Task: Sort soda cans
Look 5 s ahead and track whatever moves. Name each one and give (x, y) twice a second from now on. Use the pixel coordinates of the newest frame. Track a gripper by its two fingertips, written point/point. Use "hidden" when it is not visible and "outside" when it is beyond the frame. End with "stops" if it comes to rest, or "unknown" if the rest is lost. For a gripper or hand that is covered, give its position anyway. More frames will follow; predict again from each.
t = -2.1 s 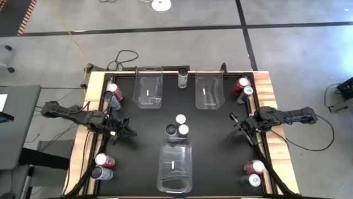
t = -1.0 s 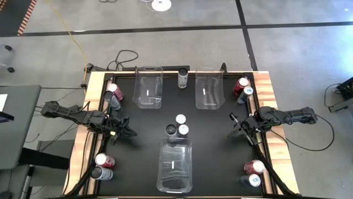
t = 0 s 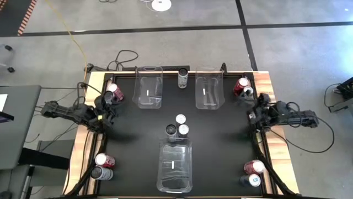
robot's left gripper: (127, 102)/(127, 102) (122, 95)/(122, 96) (129, 92)/(129, 97) (136, 96)/(138, 101) (144, 93)/(146, 97) (152, 90)/(156, 94) (150, 85)/(155, 90) (149, 83)/(155, 89) stops
robot's right gripper: (236, 98)/(236, 97) (245, 89)/(244, 88) (258, 74)/(257, 74) (231, 83)/(231, 82) (241, 78)/(248, 77) (247, 90)/(257, 88) (246, 95)/(256, 93) (243, 92)/(252, 91) (241, 91)/(250, 90) stops

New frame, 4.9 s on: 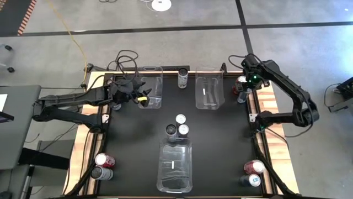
slim blue and silver can: (244, 94) (242, 95) (232, 88) (216, 77) (209, 75) (206, 75) stops
robot's left gripper: (147, 83)/(152, 89) (148, 84)/(153, 90) (148, 83)/(154, 89) (148, 83)/(153, 90) (147, 87)/(152, 93) (146, 87)/(152, 93) (148, 90)/(153, 96) (145, 101)/(149, 107) (144, 99)/(149, 104) (146, 98)/(150, 104) (148, 97)/(152, 104)
robot's right gripper: (241, 91)/(248, 90) (244, 96)/(251, 94) (233, 87)/(239, 85) (212, 71)/(218, 68) (204, 72)/(209, 69) (201, 73)/(208, 69) (200, 73)/(209, 68) (213, 69)/(222, 63) (228, 100)/(237, 95) (235, 136)/(241, 127) (252, 176)/(254, 162)

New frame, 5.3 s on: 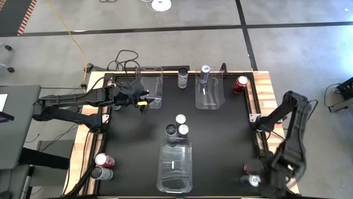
slim blue and silver can: (250, 180) (250, 180) (250, 180) (250, 180) (249, 180) (245, 178) (235, 150) (219, 113) (216, 96) (216, 84) (214, 78)
robot's left gripper: (150, 93)/(155, 99) (152, 96)/(156, 101) (152, 98)/(157, 103) (152, 98)/(156, 103) (152, 98)/(156, 103) (152, 98)/(156, 104) (154, 101)/(157, 107) (154, 103)/(157, 108) (154, 102)/(158, 108) (153, 100)/(157, 105) (152, 97)/(157, 102)
robot's right gripper: (262, 189)/(262, 173) (259, 189)/(256, 173) (254, 188)/(253, 172) (254, 189)/(254, 173) (254, 187)/(254, 176) (250, 183)/(250, 172) (235, 152)/(238, 143) (220, 114)/(226, 108) (215, 86)/(221, 80) (214, 73)/(219, 67) (214, 76)/(218, 70)

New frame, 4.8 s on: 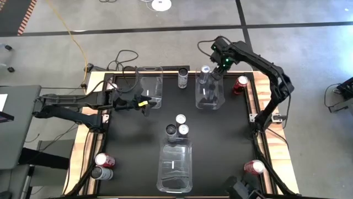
robot's left gripper: (152, 98)/(157, 103) (152, 97)/(157, 102) (152, 96)/(157, 100) (152, 96)/(157, 101) (152, 96)/(157, 101) (147, 96)/(152, 100) (131, 89)/(137, 92) (115, 96)/(125, 98) (104, 94)/(117, 97) (104, 93)/(118, 96) (104, 96)/(117, 99)
robot's right gripper: (216, 74)/(221, 68) (213, 75)/(218, 70) (212, 76)/(217, 70) (210, 78)/(215, 72) (209, 76)/(216, 69) (208, 64)/(216, 57) (199, 70)/(207, 63) (191, 79)/(197, 70) (191, 79)/(197, 70) (191, 79)/(197, 71) (195, 78)/(201, 69)

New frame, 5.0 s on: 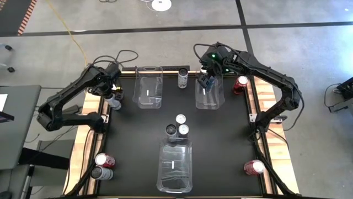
tall white can with black top: (113, 101) (113, 101) (120, 94) (126, 87) (132, 82) (138, 78) (143, 75) stops
robot's left gripper: (104, 96)/(117, 99) (108, 95)/(118, 97) (110, 96)/(118, 98) (114, 81)/(123, 83) (131, 72)/(139, 75) (140, 69)/(147, 74) (142, 67)/(148, 72) (143, 66)/(150, 71) (142, 64)/(150, 71) (140, 59)/(148, 68) (161, 86)/(160, 100)
robot's right gripper: (195, 78)/(201, 69) (195, 78)/(201, 70) (196, 80)/(202, 72) (196, 82)/(202, 74) (199, 85)/(205, 77) (200, 85)/(206, 77) (203, 84)/(210, 76) (205, 83)/(212, 75) (206, 81)/(213, 74) (204, 80)/(211, 72) (203, 80)/(210, 73)

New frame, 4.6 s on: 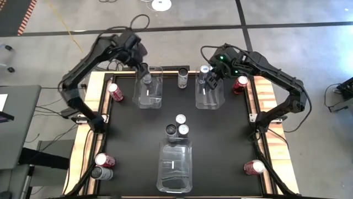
tall white can with black top: (172, 132) (172, 132) (172, 132) (172, 132) (172, 132) (172, 132) (172, 132) (172, 132) (169, 124) (162, 104) (155, 84)
robot's left gripper: (144, 64)/(150, 75) (165, 92)/(163, 106) (173, 110)/(169, 124) (173, 123)/(168, 134) (174, 122)/(171, 133) (175, 124)/(171, 136) (175, 124)/(171, 137) (176, 125)/(172, 137) (175, 124)/(172, 134) (172, 110)/(171, 120) (162, 74)/(164, 84)
robot's right gripper: (203, 79)/(210, 71) (202, 81)/(209, 74) (206, 93)/(213, 84) (211, 94)/(219, 86) stops

